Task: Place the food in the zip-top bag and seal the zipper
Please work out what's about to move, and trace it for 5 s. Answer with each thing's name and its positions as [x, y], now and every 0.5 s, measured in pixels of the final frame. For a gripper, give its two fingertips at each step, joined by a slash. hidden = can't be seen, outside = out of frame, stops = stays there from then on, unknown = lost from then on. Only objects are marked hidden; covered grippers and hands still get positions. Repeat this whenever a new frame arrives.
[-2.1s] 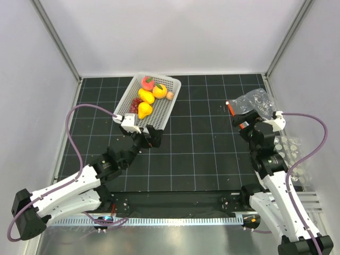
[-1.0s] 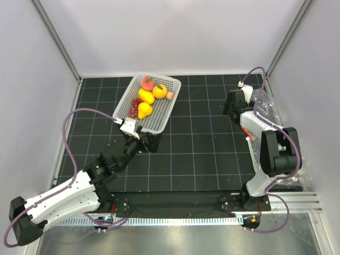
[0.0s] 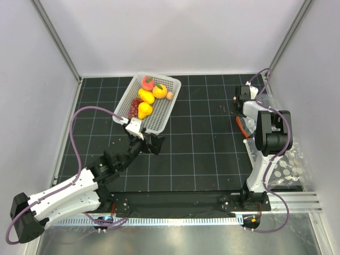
clear zip-top bag with orange zipper: [257, 114] [233, 114] [202, 117] [182, 127] [176, 130] [174, 129] [172, 130] [172, 130] [175, 130] [179, 129] [183, 126]
robot's left gripper: [146, 128]/[164, 136] [149, 129]/[167, 136] [157, 131]/[173, 139] [161, 130]/[174, 138] [164, 134]/[164, 134] [164, 134]/[164, 134] [167, 135]/[167, 136] [167, 134]/[167, 134] [166, 135]/[167, 135] [166, 135]/[166, 135] [165, 134]/[169, 135]
robot's right gripper: [238, 114]/[239, 114] [215, 104]/[215, 104] [197, 119]/[197, 119] [179, 126]/[179, 126] [169, 134]/[179, 129] [164, 145]/[171, 139] [161, 148]/[171, 140] [171, 138]/[181, 134] [180, 131]/[188, 128] [194, 125]/[194, 125] [198, 124]/[198, 123]

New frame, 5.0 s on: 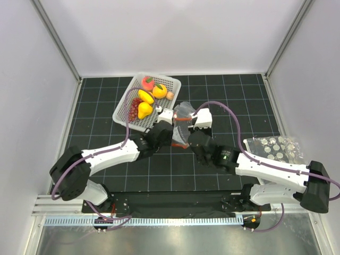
clear zip-top bag with orange zipper: [184, 125] [195, 127] [202, 127] [201, 127] [199, 127] [198, 127] [194, 128] [192, 127] [197, 124] [200, 123] [200, 124]
yellow pear: [144, 110] [144, 110] [144, 110] [144, 110] [145, 111] [146, 113] [158, 113] [181, 116] [188, 126] [195, 135] [205, 137]
robot's left gripper: [165, 134]/[170, 135] [160, 132]/[175, 137] [140, 125]/[157, 123] [140, 107]/[158, 104] [138, 107]/[154, 106] [141, 111]/[153, 109] [154, 112]/[164, 109] [177, 110]/[183, 114] [187, 118]/[194, 122] [183, 117]/[196, 123] [163, 111]/[181, 113]
robot's right gripper: [198, 123]/[198, 123] [197, 123]/[197, 123] [199, 123]/[200, 123] [198, 123]/[198, 123] [197, 123]/[197, 123] [196, 123]/[196, 123] [192, 125]/[192, 125] [191, 123]/[192, 123] [200, 120]/[200, 120] [203, 119]/[203, 119] [205, 119]/[205, 119]

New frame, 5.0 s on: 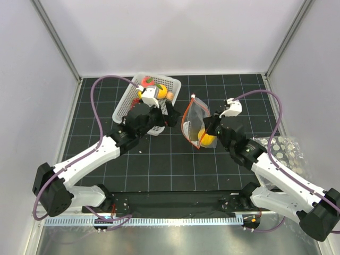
white perforated basket: [147, 104] [147, 104] [154, 106] [161, 110] [157, 111] [156, 111] [159, 110] stops
bunch of red grapes: [135, 108] hidden [141, 116] [148, 123] [144, 124] [143, 124] [149, 122] [162, 119] [184, 119] [190, 119] [195, 120]
yellow mango: [146, 96] [146, 96] [148, 98] [152, 105] [152, 105] [152, 105] [156, 105] [156, 106] hidden [152, 110] [152, 110]
red peach: [148, 83] [148, 83] [149, 85] [151, 91] [150, 92] [150, 92] [152, 90] [153, 93] [151, 98] stops
orange with green leaf: [160, 91] [160, 91] [161, 94] [164, 96] [163, 98] [163, 98] [166, 97] [166, 98] [167, 100] stops
small tan onion: [170, 96] [170, 96] [173, 96] hidden [173, 99] [173, 100] [177, 99] [177, 99] [177, 99] [177, 99] hidden
robot's left gripper: [162, 110]/[179, 113] [135, 111]/[153, 107] [160, 120]/[175, 121] [157, 118]/[174, 120] [138, 119]/[155, 117] [138, 122]/[154, 120] [147, 124]/[153, 123] [159, 117]/[164, 117] [179, 119]/[183, 121] [186, 121]/[189, 123] [194, 124]/[197, 126]

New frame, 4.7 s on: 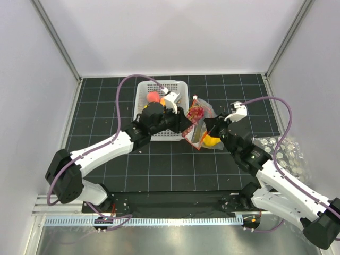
clear zip-top bag with orange zipper: [203, 125] [202, 127] [207, 134] stops
yellow pear: [211, 139] [206, 142] [216, 146] [218, 147] [218, 147] [218, 147] [218, 147] [218, 147] [217, 146] [217, 146] [216, 143]
bunch of red grapes: [193, 120] [197, 121] [203, 138] stops
yellow mango: [152, 110] [152, 110] [153, 111] [154, 111] hidden [156, 112] [158, 114] [160, 119] [179, 130] [189, 137] [195, 139]
robot's left gripper: [189, 121]/[192, 123] [192, 123]/[199, 127] [186, 120]/[200, 128] [154, 108]/[172, 109] [149, 107]/[166, 109] [147, 103]/[163, 96] [150, 113]/[158, 108] [148, 116]/[158, 111] [181, 116]/[193, 116] [187, 119]/[199, 121] [191, 120]/[207, 126]
robot's right gripper: [206, 119]/[206, 119] [202, 121]/[203, 121] [210, 121]/[210, 121] [215, 120]/[215, 120] [214, 121]/[214, 121] [214, 121]/[214, 121] [213, 121]/[213, 121] [211, 121]/[211, 121] [206, 123]/[206, 123] [206, 121]/[207, 121] [208, 120]/[208, 120]

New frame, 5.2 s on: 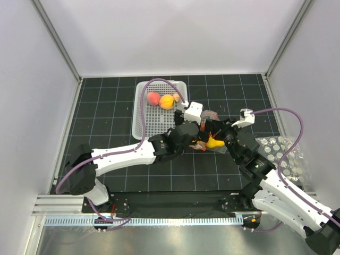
white perforated basket: [160, 110] [160, 110] [160, 111] [159, 111] [158, 111] [158, 111] [158, 111] [158, 116] [159, 126] [159, 131] [160, 132]
yellow pear: [215, 141] [219, 150] [214, 147] [205, 142] [204, 139] [208, 144] [213, 148] [215, 150] [215, 150] [218, 148] [219, 147]
bunch of red grapes: [203, 139] [205, 145] [202, 141] [198, 135] [197, 130] [199, 136] [202, 142] [203, 145] [203, 145] [206, 145] hidden
yellow mango: [197, 139] [198, 142] [199, 140] [198, 138] [199, 135] [201, 136] [204, 138] stops
red peach: [153, 98] [153, 98] [153, 98] [153, 98] [152, 98] [152, 98] [152, 98] [152, 102] hidden hidden [173, 114]
orange with green leaf: [167, 101] [167, 101] [166, 102] [166, 102] [165, 103] hidden hidden [166, 104] [168, 128] [165, 141] [159, 151]
small tan onion: [176, 97] [176, 97] [176, 98] [175, 98] [175, 98] hidden hidden [177, 104] hidden hidden [182, 127]
robot's left gripper: [189, 120]/[209, 126] [184, 117]/[202, 121] [194, 126]/[200, 128] [194, 126]/[194, 126] [188, 120]/[189, 120] [180, 119]/[191, 122] [157, 113]/[170, 114] [155, 139]/[164, 142] [143, 142]/[159, 146] [165, 119]/[181, 126] [156, 126]/[172, 133]
robot's right gripper: [209, 120]/[209, 120] [211, 122]/[211, 122] [215, 122]/[215, 122] [213, 121]/[213, 121] [223, 117]/[223, 117] [221, 119]/[221, 119] [220, 119]/[220, 119] [220, 119]/[220, 119] [219, 119]/[219, 119] stops

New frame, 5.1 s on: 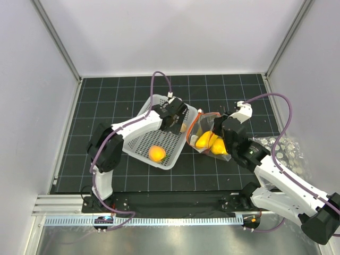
red peach: [173, 114] hidden hidden [174, 114] [186, 120] [201, 131] [202, 135] [199, 140] stops
robot's left gripper: [155, 125]/[172, 131] [159, 119]/[175, 125] [160, 118]/[175, 122] [159, 116]/[173, 118] [179, 121]/[193, 127] [195, 129]/[207, 138] [191, 124]/[207, 136] [167, 118]/[184, 121] [173, 129]/[188, 133] [170, 129]/[182, 131] [172, 126]/[188, 130]

